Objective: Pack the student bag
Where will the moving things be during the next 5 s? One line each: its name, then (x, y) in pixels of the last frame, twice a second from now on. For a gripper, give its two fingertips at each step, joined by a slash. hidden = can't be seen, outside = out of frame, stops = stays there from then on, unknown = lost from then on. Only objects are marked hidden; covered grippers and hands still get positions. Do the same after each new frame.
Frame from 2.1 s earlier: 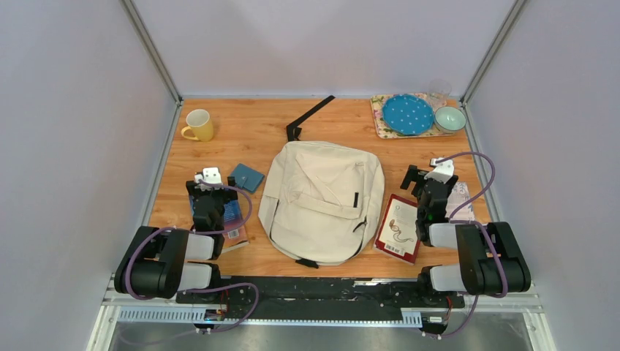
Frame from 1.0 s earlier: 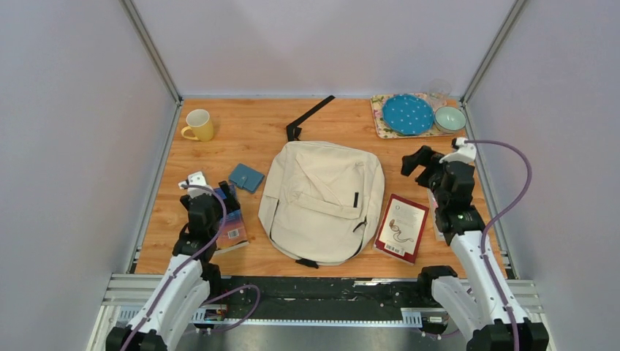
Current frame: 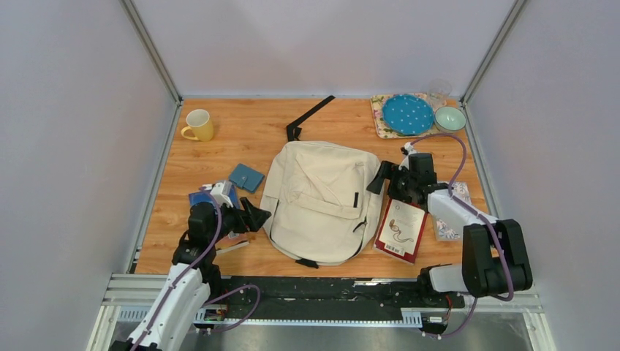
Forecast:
cream backpack: (322, 202) (319, 201) (321, 202) (321, 201) (322, 201) (329, 195) (341, 188) (341, 192) (337, 198) stops
robot's left gripper: (252, 213)/(269, 213) (259, 221)/(275, 221) (268, 219)/(285, 220) (272, 215)/(288, 217) (275, 215)/(289, 217) (269, 193)/(286, 196) (292, 206)/(310, 211) (319, 217)/(333, 229) (334, 225)/(342, 238) (340, 232)/(345, 242) (346, 235)/(346, 235)
robot's right gripper: (369, 187)/(389, 193) (360, 182)/(376, 187) (359, 183)/(371, 186) (356, 185)/(370, 187) (365, 188)/(365, 188) (376, 182)/(376, 182) (383, 187)/(383, 187) (378, 195)/(379, 195) (375, 201)/(375, 201) stops

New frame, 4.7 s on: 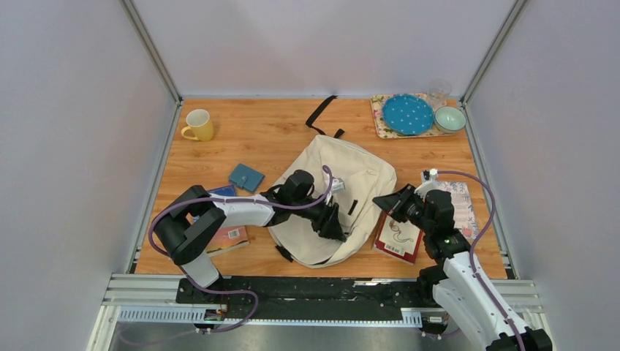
cream backpack: (334, 200) (337, 192) (336, 185) (333, 182) (333, 182) (333, 182) (333, 181) (334, 175) (329, 174) (335, 177) (337, 178)
robot's left gripper: (342, 233)/(346, 240) (344, 238)/(344, 238) (332, 240)/(332, 240) (335, 232)/(335, 232) (341, 232)/(341, 232) (342, 234)/(342, 234) (341, 235)/(341, 235) (314, 233)/(314, 233) (305, 234)/(305, 234) (323, 230)/(323, 230) (333, 232)/(333, 232)
robot's right gripper: (374, 199)/(374, 199) (377, 195)/(377, 195) (381, 181)/(381, 181) (385, 176)/(402, 189) (361, 211)/(375, 225) (354, 212)/(366, 227) (360, 218)/(360, 218) (372, 202)/(372, 202) (365, 179)/(384, 189) (353, 216)/(364, 233) (346, 213)/(354, 234)

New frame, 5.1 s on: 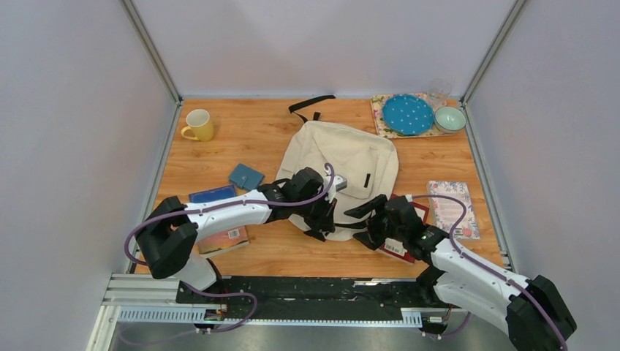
cream backpack: (337, 178) (337, 178) (335, 177) (327, 175) (322, 175) stops
robot's left gripper: (334, 231)/(334, 231) (329, 229)/(329, 229) (282, 217)/(282, 217) (286, 227)/(286, 227) (300, 229)/(300, 229) (313, 229)/(313, 229) (314, 229)/(314, 229) (293, 215)/(293, 215) (288, 212)/(288, 212) (288, 226)/(288, 226) (283, 212)/(283, 212)
robot's right gripper: (345, 213)/(353, 234) (351, 214)/(351, 214) (350, 207)/(350, 208) (349, 193)/(349, 193) (347, 204)/(364, 215) (331, 212)/(344, 228) (333, 218)/(333, 219) stops

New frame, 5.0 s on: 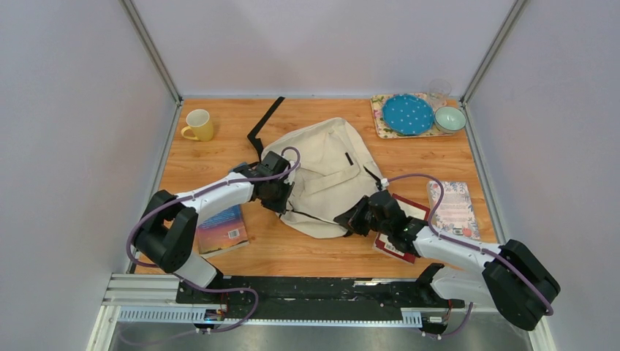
blue and orange paperback book: (219, 221) (219, 221) (219, 221) (219, 221) (219, 221) (224, 220) (232, 217) (234, 216) (236, 214) (234, 214) (243, 204)
robot's left gripper: (283, 211)/(283, 211) (258, 198)/(278, 204) (240, 197)/(262, 199) (200, 211)/(221, 200) (182, 226)/(201, 211) (198, 229)/(215, 215) (212, 228)/(224, 219) (215, 223)/(224, 216) (221, 217)/(221, 217) (217, 213)/(217, 213) (228, 202)/(228, 202)
robot's right gripper: (336, 219)/(336, 219) (323, 216)/(334, 224) (343, 197)/(364, 203) (303, 212)/(323, 212) (272, 215)/(291, 213) (248, 214)/(265, 213) (245, 224)/(262, 223) (247, 224)/(264, 223) (248, 224)/(265, 223) (251, 227)/(269, 225) (269, 205)/(286, 205)

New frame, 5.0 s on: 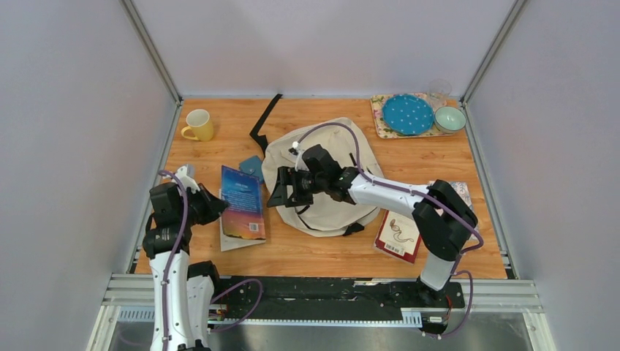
blue and orange paperback book: (242, 206) (257, 185) (263, 190) (265, 192) (266, 192) (273, 201) (278, 196) (280, 192) (284, 191) (287, 192) (317, 201)
robot's left gripper: (227, 203)/(227, 203) (239, 184)/(239, 184) (250, 189)/(250, 189) (251, 191)/(251, 191) (250, 192)/(250, 192) (249, 206)/(257, 201) (262, 203)/(266, 200) (267, 195)/(267, 193) (275, 197)/(272, 193) (273, 195)/(273, 194) (266, 196)/(275, 195)
robot's right gripper: (268, 204)/(285, 205) (275, 205)/(289, 209) (272, 198)/(284, 203) (272, 197)/(283, 203) (278, 198)/(280, 200) (286, 202)/(288, 203) (287, 198)/(289, 199) (288, 195)/(290, 195) (289, 194)/(290, 195) (298, 196)/(301, 196) (329, 203)/(333, 205)

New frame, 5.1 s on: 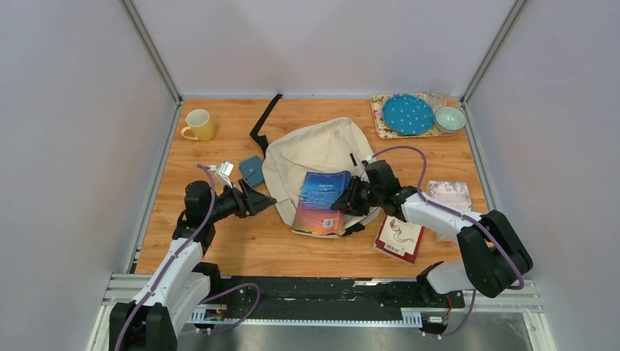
blue and orange paperback book: (322, 203) (322, 206) (318, 199) (314, 185) (311, 182) (314, 179) (313, 178) (312, 178) (314, 175) (323, 168) (331, 161)
robot's left gripper: (266, 202)/(276, 200) (268, 209)/(277, 206) (270, 206)/(278, 204) (287, 194)/(291, 191) (294, 191)/(295, 188) (301, 192)/(299, 186) (303, 190)/(300, 184) (302, 188)/(297, 185) (303, 187)/(298, 185) (300, 186)/(298, 186) (294, 187)/(296, 191)
robot's right gripper: (332, 207)/(336, 209) (329, 211)/(339, 218) (329, 205)/(332, 208) (324, 189)/(326, 191) (319, 186)/(320, 187) (319, 184)/(319, 185) (319, 183)/(319, 184) (321, 183)/(320, 184) (320, 183)/(319, 184) (322, 186)/(323, 187) (330, 182)/(333, 183)

